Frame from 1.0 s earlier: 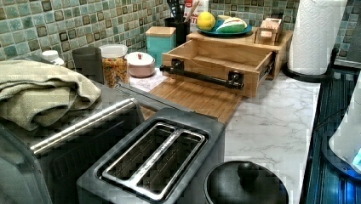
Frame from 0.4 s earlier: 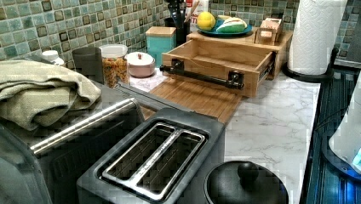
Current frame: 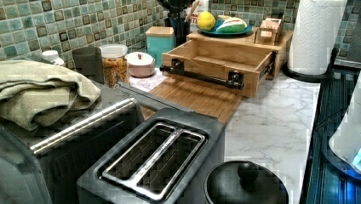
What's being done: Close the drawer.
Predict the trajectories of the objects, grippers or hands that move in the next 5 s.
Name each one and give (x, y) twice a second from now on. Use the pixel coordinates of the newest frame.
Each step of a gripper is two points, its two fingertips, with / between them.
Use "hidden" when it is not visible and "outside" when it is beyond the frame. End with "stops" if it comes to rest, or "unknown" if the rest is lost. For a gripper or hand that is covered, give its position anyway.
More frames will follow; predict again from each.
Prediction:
wooden drawer with black handle: (217, 68) (217, 68) (217, 68) (217, 68) (218, 67) (219, 66) (224, 61) (232, 54) (235, 52) stops
black robot gripper: (179, 45)/(183, 44) (178, 65)/(182, 65) (178, 86)/(182, 85) (181, 93)/(185, 93) (189, 92)/(193, 91) (199, 90)/(202, 89) (204, 83)/(207, 82) (216, 72)/(220, 71) (219, 69)/(222, 68) stops

